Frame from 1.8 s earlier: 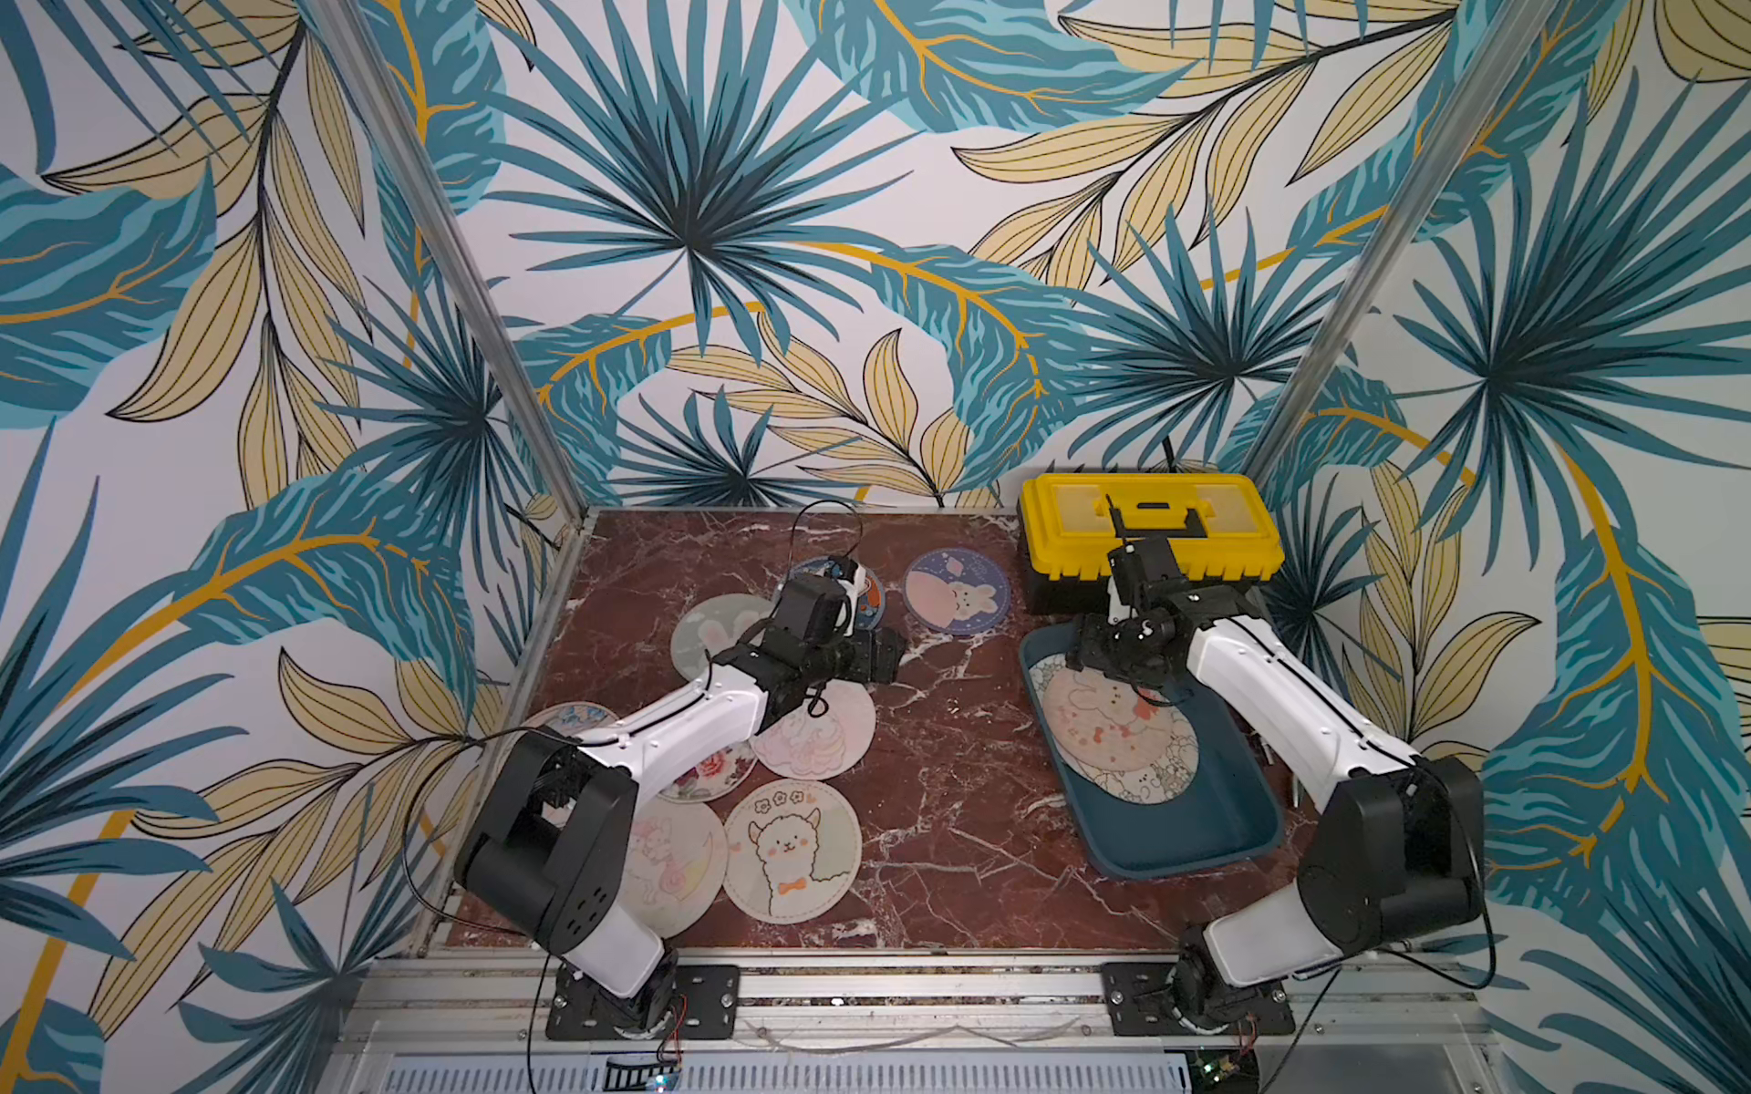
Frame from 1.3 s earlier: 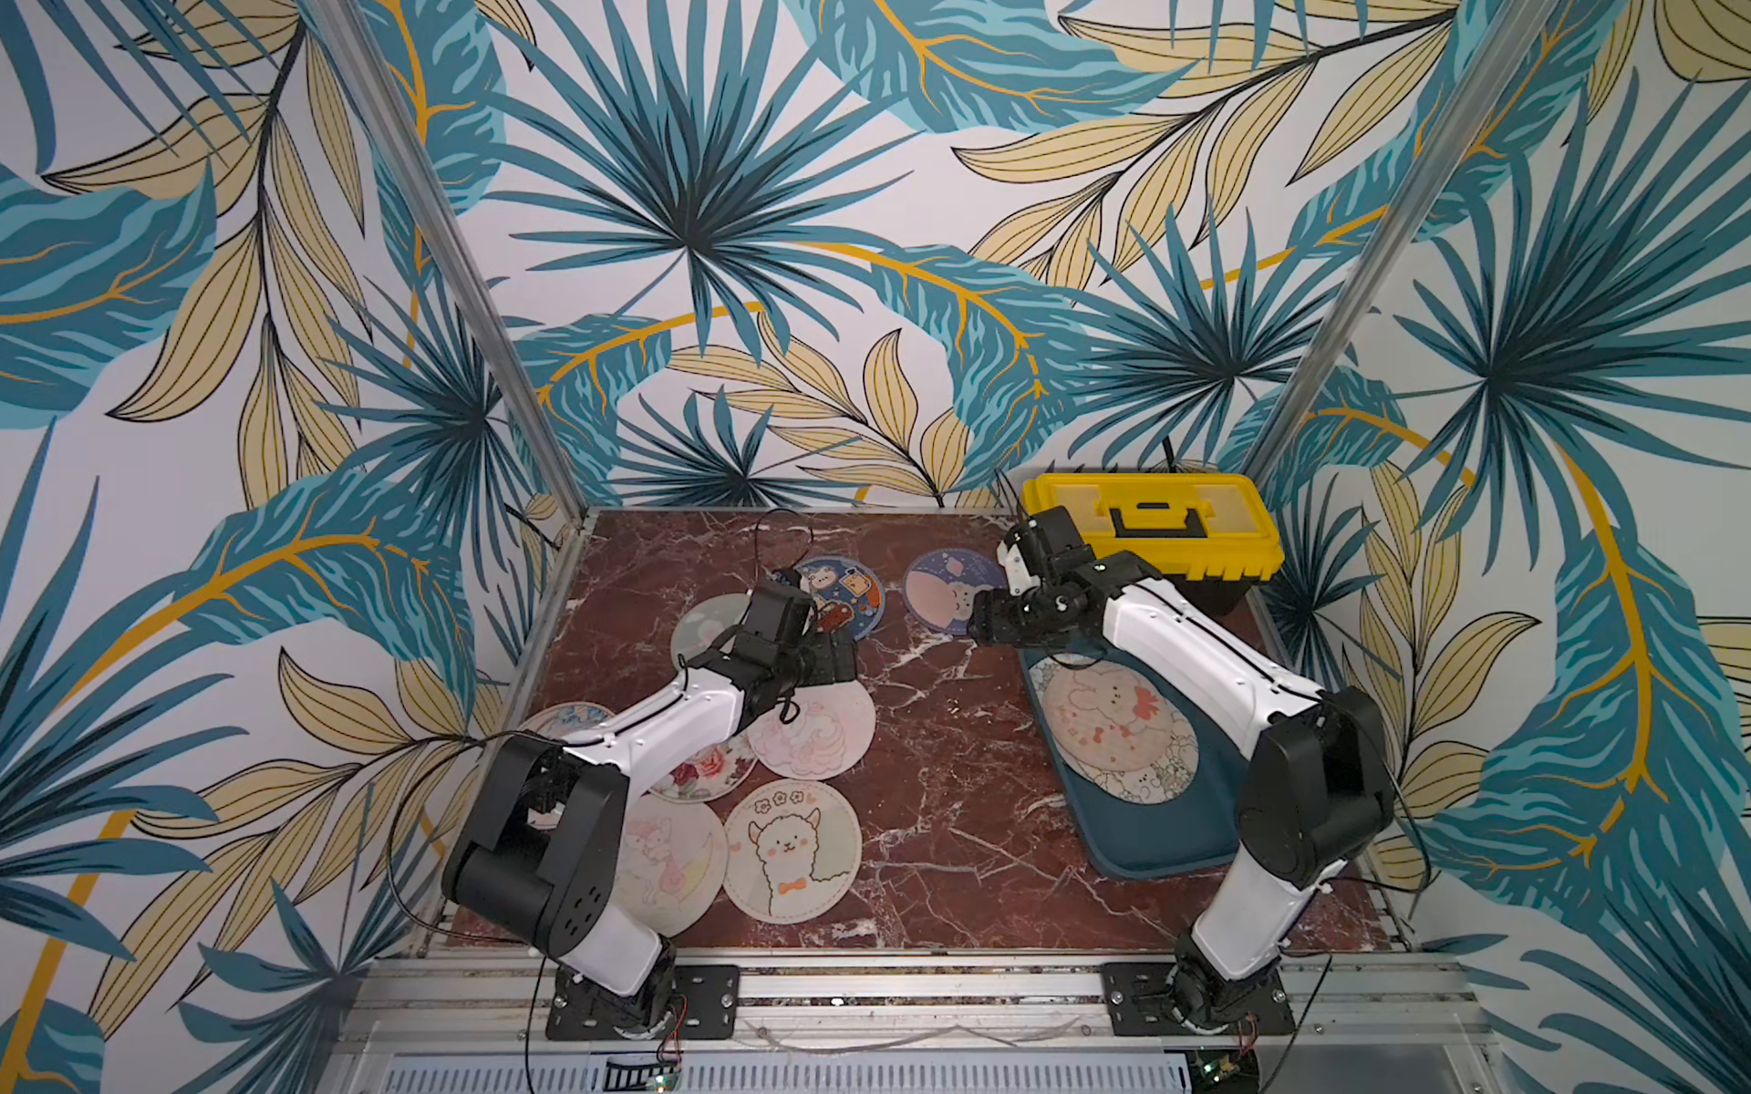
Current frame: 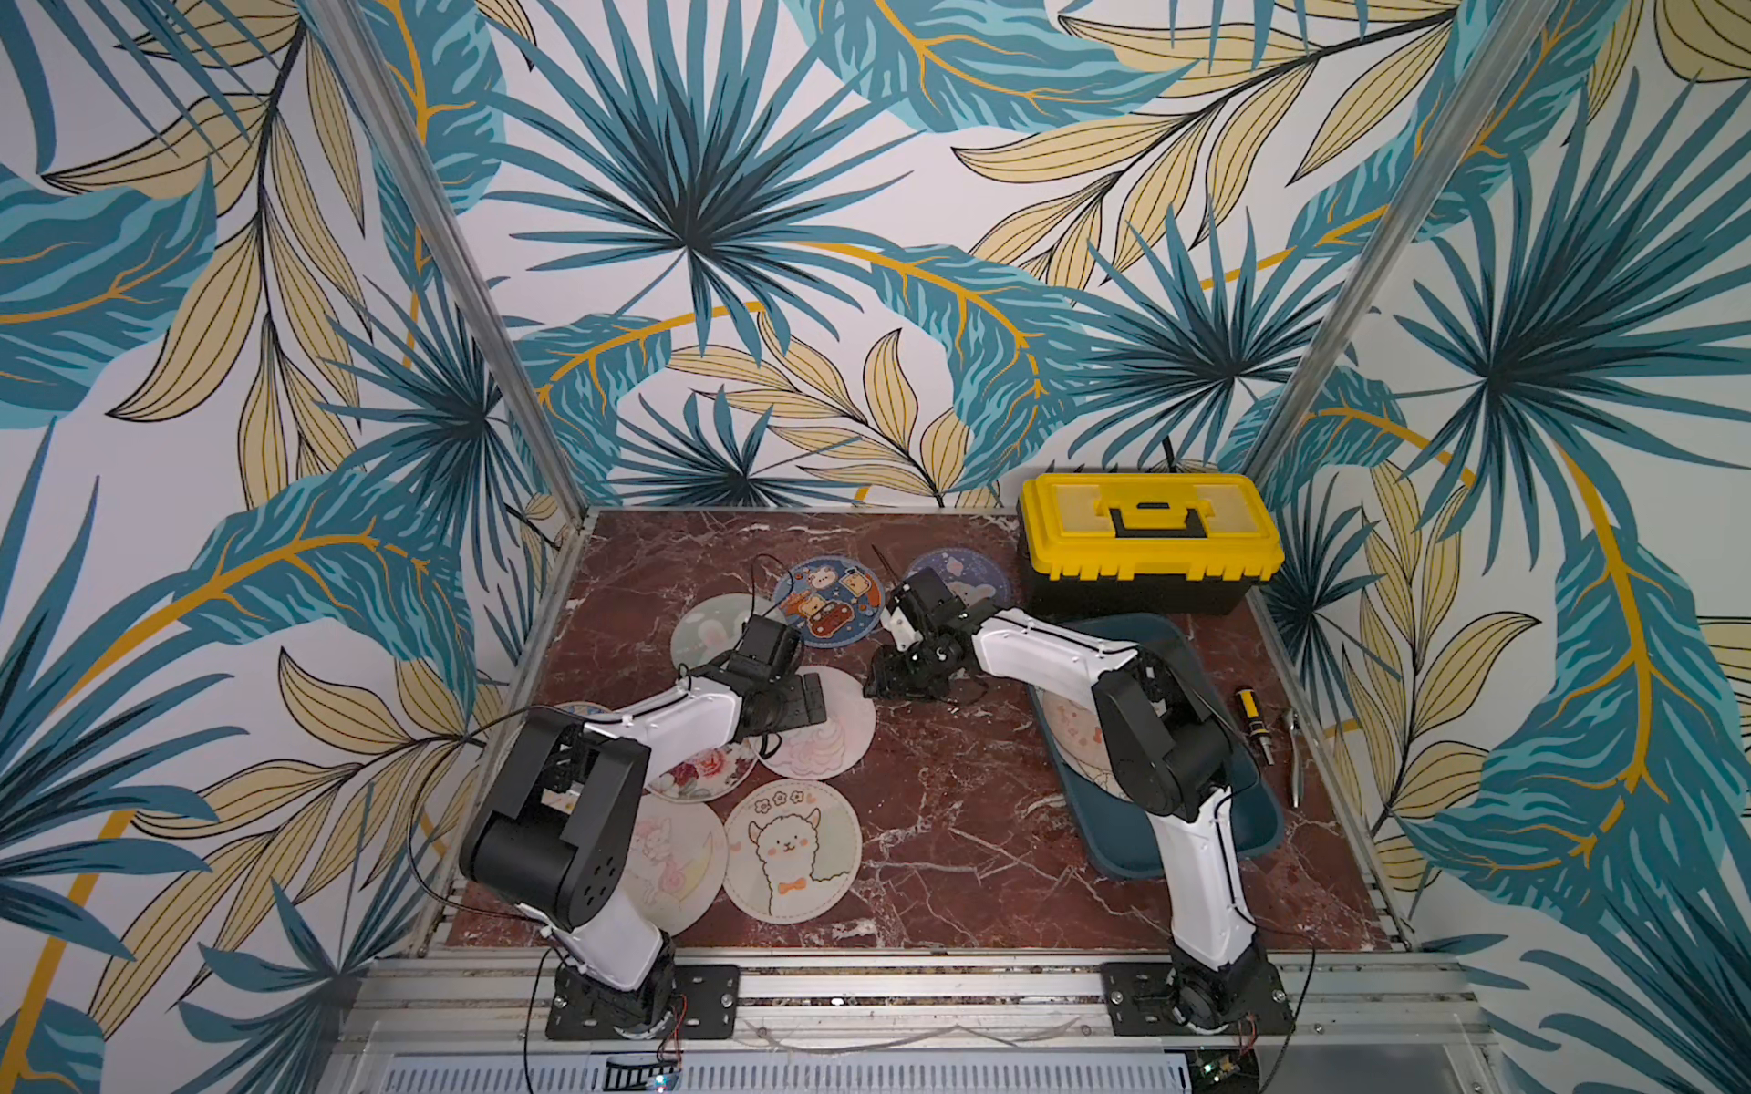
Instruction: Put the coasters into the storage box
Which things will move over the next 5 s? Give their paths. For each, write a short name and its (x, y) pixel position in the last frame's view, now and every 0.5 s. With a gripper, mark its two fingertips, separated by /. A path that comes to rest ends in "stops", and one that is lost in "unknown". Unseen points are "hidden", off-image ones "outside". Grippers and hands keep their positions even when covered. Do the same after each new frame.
pale pink round coaster: (813, 722) (812, 722) (808, 724) (823, 713) (906, 665) (984, 671) (1063, 678) (1096, 692) (1098, 704) stops
robot's left gripper: (750, 717)/(814, 703) (752, 717)/(815, 704) (752, 717)/(816, 705) (755, 706)/(819, 696) (791, 664)/(857, 667) (820, 641)/(883, 645) (840, 642)/(900, 649) stops
robot's right gripper: (864, 694)/(890, 696) (847, 699)/(869, 701) (843, 705)/(844, 705) (853, 686)/(854, 686) (901, 638)/(903, 638) (1015, 611)/(1017, 611) (1112, 642)/(1115, 642) (1103, 655)/(1105, 656) (1130, 696)/(1137, 698) (1104, 686)/(1149, 699) (1089, 667)/(1137, 681)

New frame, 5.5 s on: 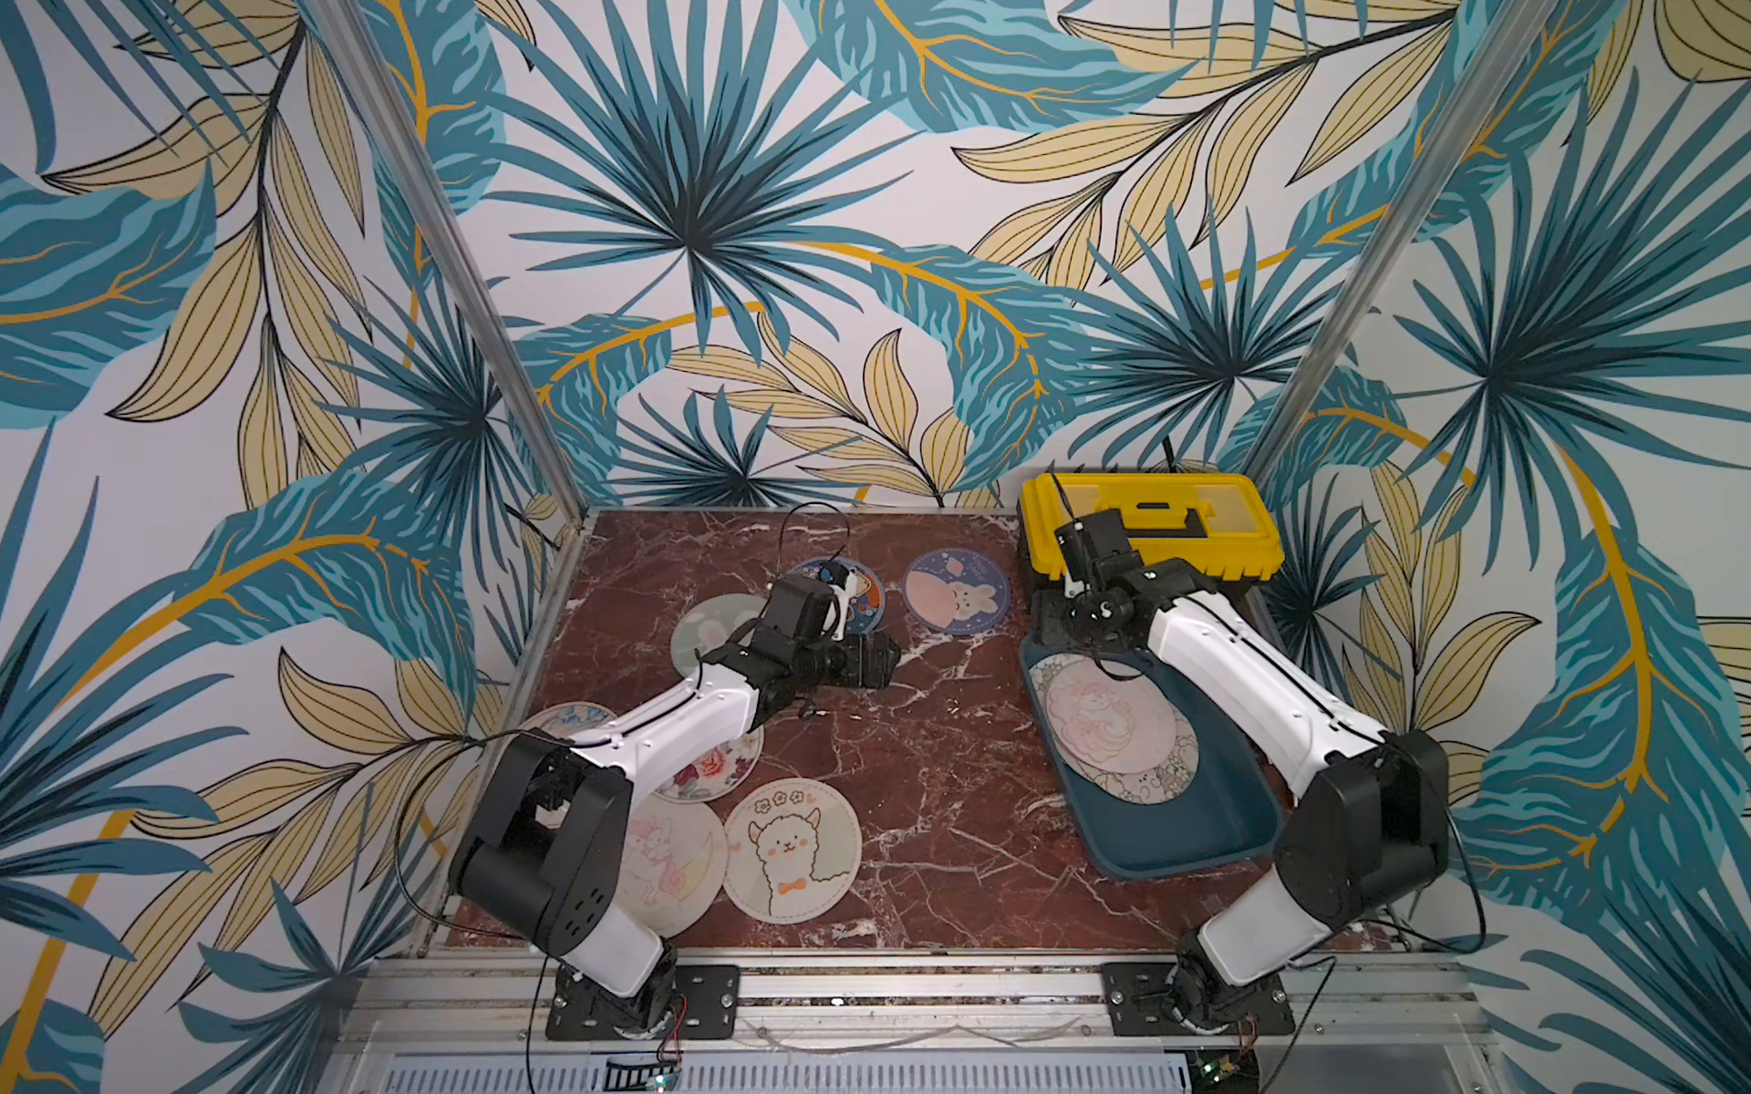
robot's left gripper: (840, 648)/(900, 654) (841, 636)/(901, 642) (826, 630)/(889, 638) (821, 635)/(884, 642) (818, 636)/(880, 643) stops
robot's right gripper: (1035, 628)/(1084, 633) (969, 622)/(1015, 616) (935, 611)/(981, 603) (923, 616)/(970, 605) (920, 622)/(967, 608) (918, 625)/(964, 612) (926, 623)/(955, 616) (947, 617)/(951, 616) (919, 623)/(956, 615) (930, 625)/(968, 613) (934, 625)/(959, 617)

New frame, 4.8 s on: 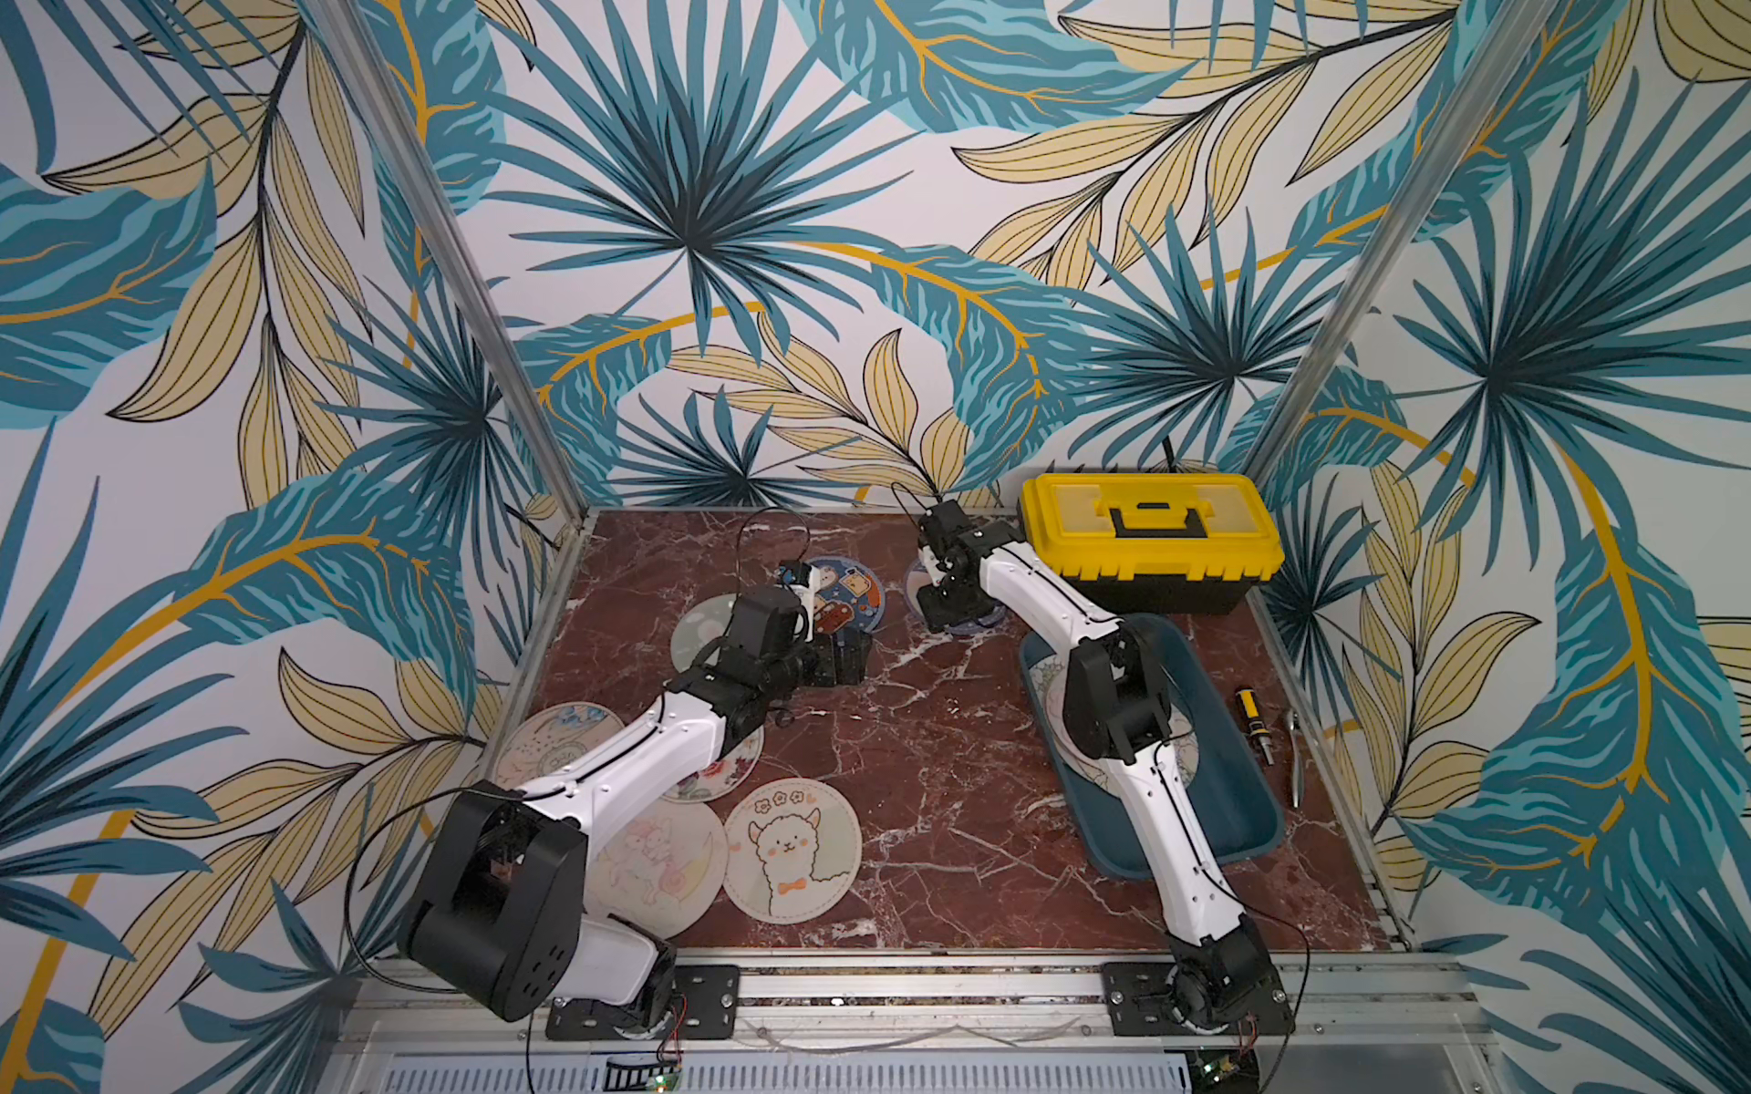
pale pink round coaster: (1105, 717) (1105, 717) (1105, 717) (1105, 717) (1105, 717) (1105, 717) (1105, 717) (1105, 717) (1105, 717) (1092, 717) (1060, 719)
purple bunny coaster: (958, 591) (960, 591) (964, 591) (962, 585) (958, 565) (1017, 584) (1075, 613) (1089, 681) (1094, 711) (1081, 713) (1047, 711)
teal storage box: (1149, 747) (1149, 747) (1149, 747) (1149, 747) (1149, 747) (1149, 747) (1149, 747) (1149, 747) (1149, 747) (1133, 747) (1092, 749)
beige speckled pattern coaster: (1116, 730) (1116, 730) (1116, 730) (1116, 730) (1116, 730) (1116, 730) (1116, 730) (1116, 730) (1116, 730) (1104, 732) (1073, 737)
robot's left gripper: (807, 636)/(869, 639) (807, 636)/(869, 639) (807, 637)/(869, 639) (807, 637)/(869, 639) (811, 638)/(872, 641) (845, 650)/(904, 662) (896, 657)/(951, 680) (896, 658)/(952, 682) (894, 656)/(949, 680) stops
robot's right gripper: (933, 625)/(962, 615) (942, 622)/(957, 618) (955, 618)/(956, 618) (966, 610)/(967, 610) (966, 587)/(968, 586) (1014, 608)/(1017, 608) (1098, 651)/(1101, 650) (1115, 697)/(1117, 696) (1086, 733)/(1094, 732) (1052, 725)/(1101, 722) (1000, 705)/(1046, 704)

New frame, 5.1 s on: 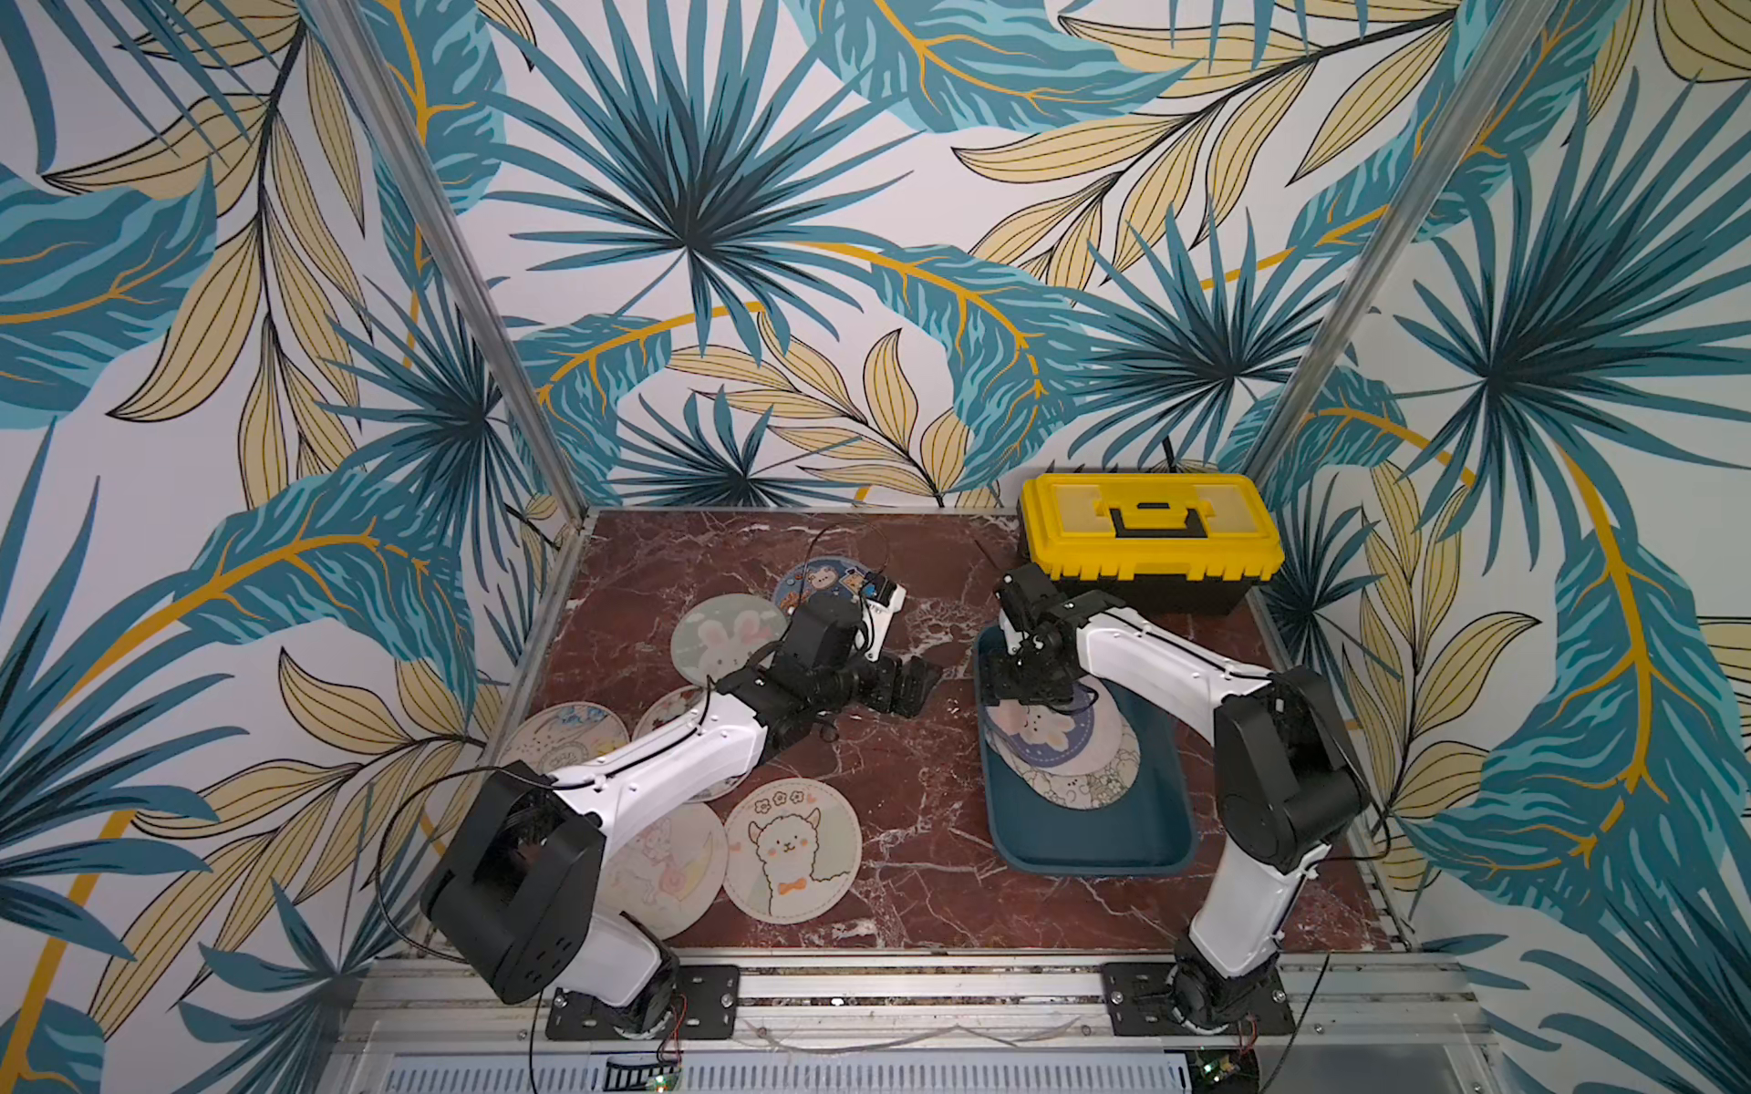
pale pink round coaster: (1053, 719) (1015, 714) stops
purple bunny coaster: (1040, 711) (1004, 708) stops
cream alpaca coaster: (791, 851) (791, 851) (791, 851) (791, 851) (791, 851) (791, 851) (791, 851) (791, 851) (792, 848) (800, 834) (840, 759)
teal storage box: (1084, 749) (1045, 744) stops
beige speckled pattern coaster: (1067, 738) (1032, 733) stops
robot's left gripper: (882, 647)/(940, 671) (848, 647)/(909, 661) (807, 692)/(873, 699) (780, 786)/(849, 784) (769, 836)/(837, 832) (758, 861)/(828, 856) (756, 860)/(825, 857) (756, 856)/(826, 854) (756, 854)/(826, 852) (761, 848)/(832, 850) (786, 776)/(858, 788)
robot's right gripper: (983, 697)/(1030, 697) (944, 673)/(992, 669) (913, 685)/(962, 673) (878, 721)/(920, 707) (852, 773)/(879, 763) (839, 801)/(864, 794) (832, 811)/(856, 805) (826, 814)/(846, 809) (824, 818)/(825, 818) (824, 806)/(826, 806) (850, 727)/(852, 726)

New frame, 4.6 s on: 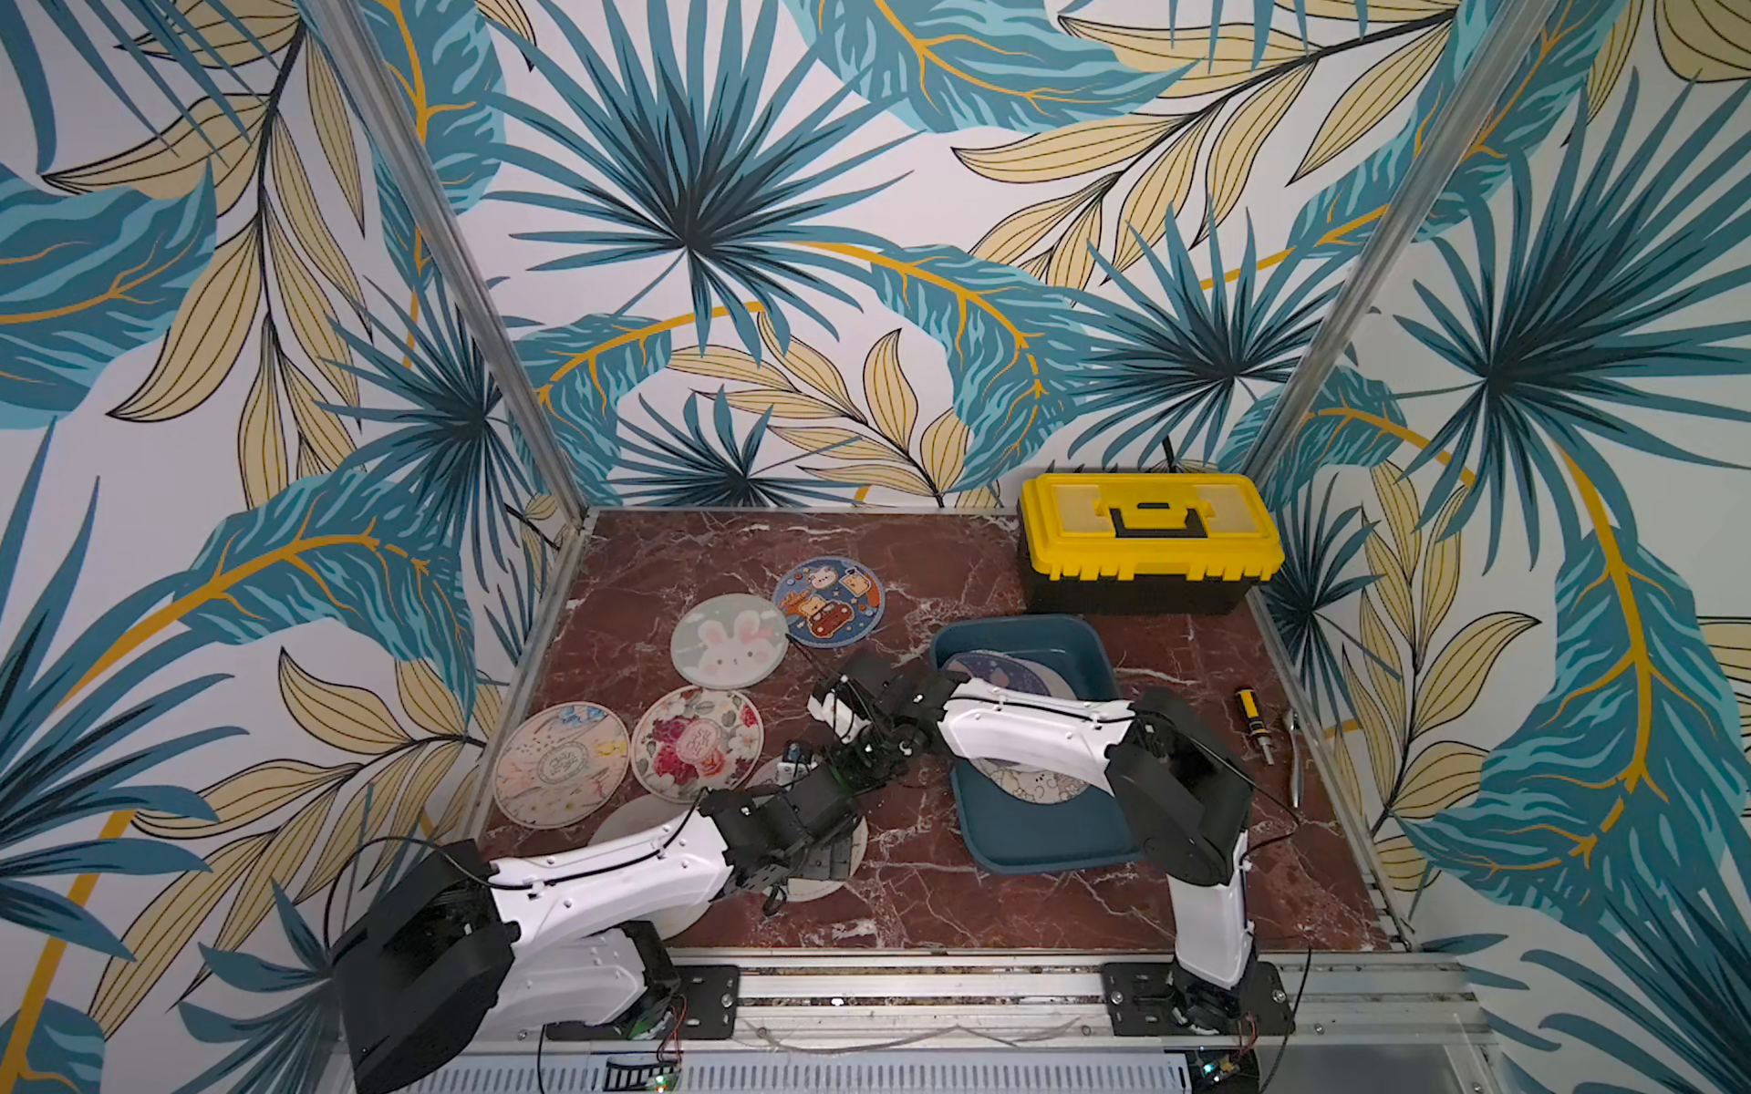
cream alpaca coaster: (802, 831) (849, 740) (938, 656) (989, 636) (1000, 655) (1011, 684) (1029, 706) stops
robot's left gripper: (767, 839)/(839, 845) (787, 751)/(860, 763) (767, 667)/(837, 667) (793, 649)/(858, 651) (809, 642)/(870, 645) (809, 642)/(871, 644) (809, 642)/(870, 643) (806, 641)/(868, 642) (804, 640)/(866, 641) (794, 633)/(857, 633) (761, 642)/(827, 635)
robot's right gripper: (826, 793)/(827, 793) (864, 712)/(866, 711) (930, 631)/(932, 630) (996, 617)/(999, 616) (1019, 647)/(1022, 647) (1035, 666)/(1037, 666) (1040, 691)/(1042, 691) (1027, 702)/(1049, 702) (1019, 698)/(1073, 697) (1026, 675)/(1092, 674) (989, 656)/(1055, 654)

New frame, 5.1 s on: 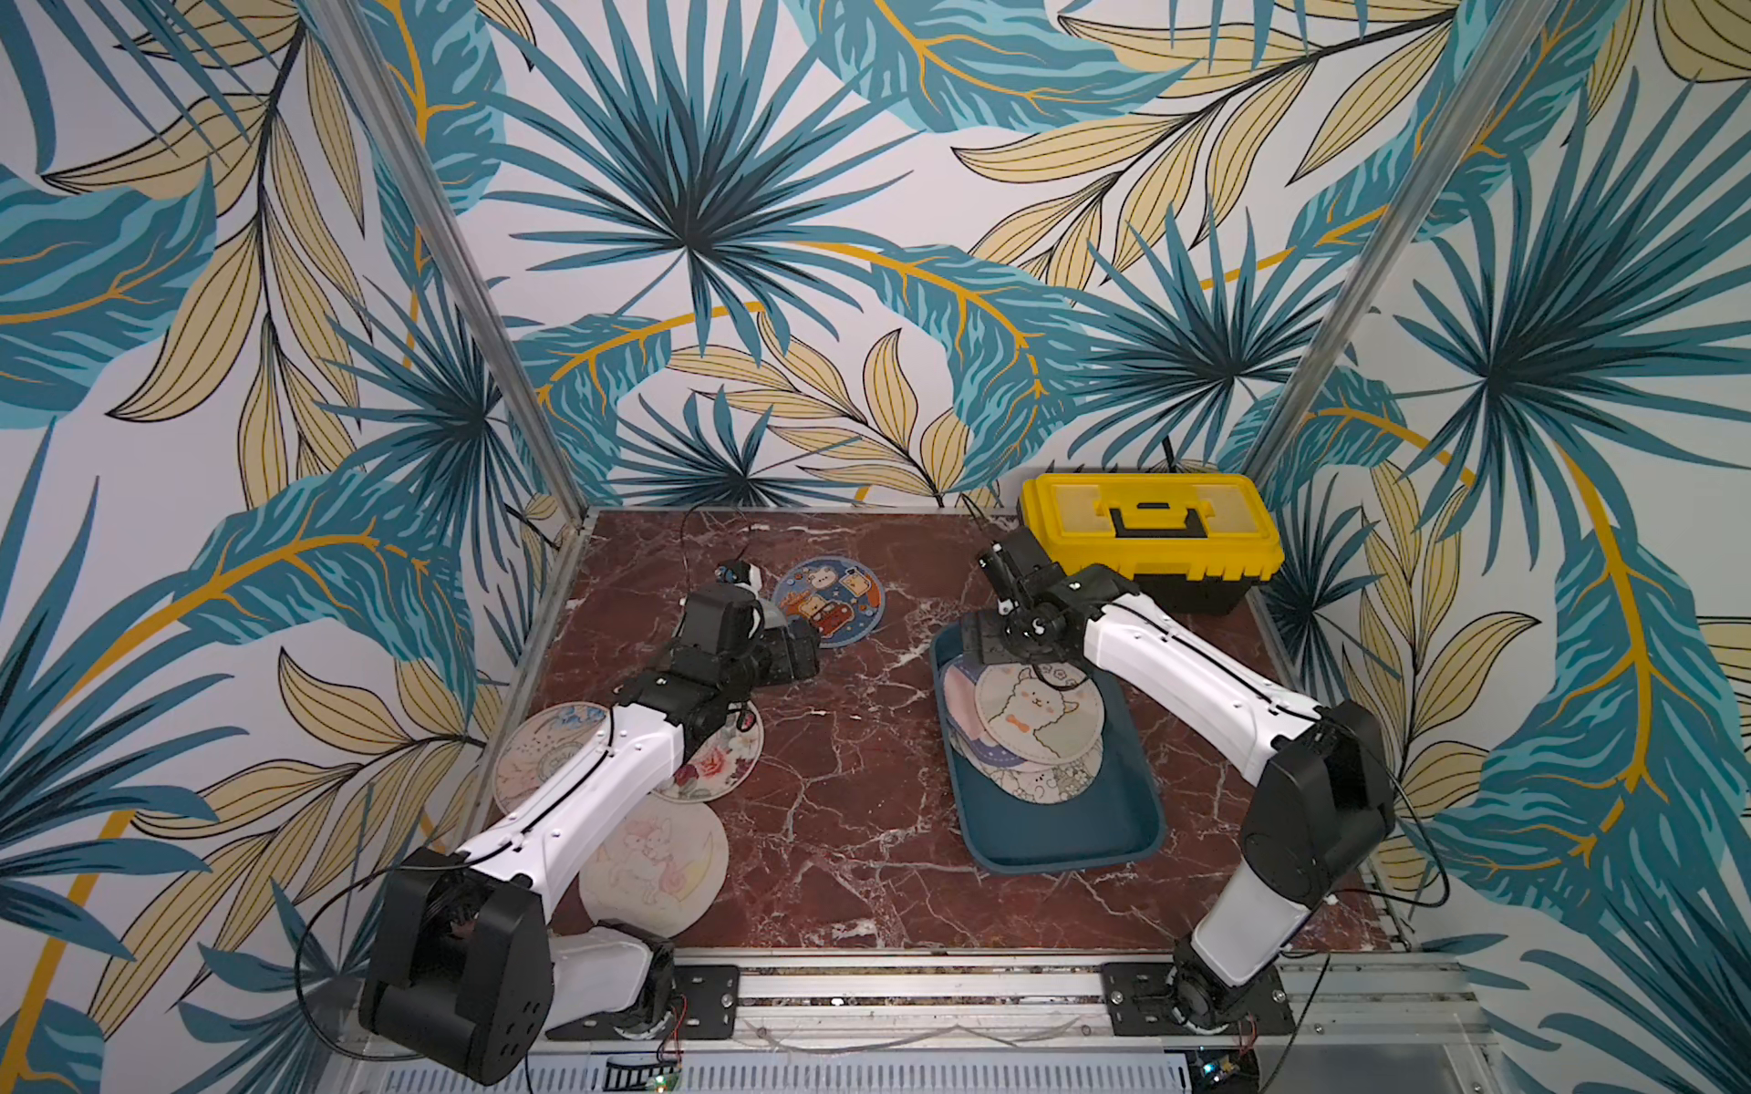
red rose floral coaster: (698, 744) (698, 744) (698, 744) (698, 744) (698, 744) (698, 744) (696, 744) (691, 744) (708, 744) (750, 736) (793, 719)
robot's left gripper: (751, 643)/(816, 634) (709, 667)/(773, 645) (687, 707)/(750, 678) (679, 741)/(743, 713) (697, 757)/(761, 736) (699, 754)/(763, 735) (704, 750)/(759, 734) (728, 739)/(739, 736) (744, 732)/(747, 732) (784, 722)/(787, 722) (818, 711)/(821, 711)
robot's right gripper: (970, 647)/(1037, 643) (879, 656)/(940, 638) (821, 690)/(878, 668) (817, 695)/(873, 672) (819, 690)/(876, 668) (821, 688)/(879, 666) (823, 687)/(881, 665) (825, 686)/(883, 664) (822, 688)/(879, 667) (816, 686)/(873, 666) (819, 665)/(876, 651)

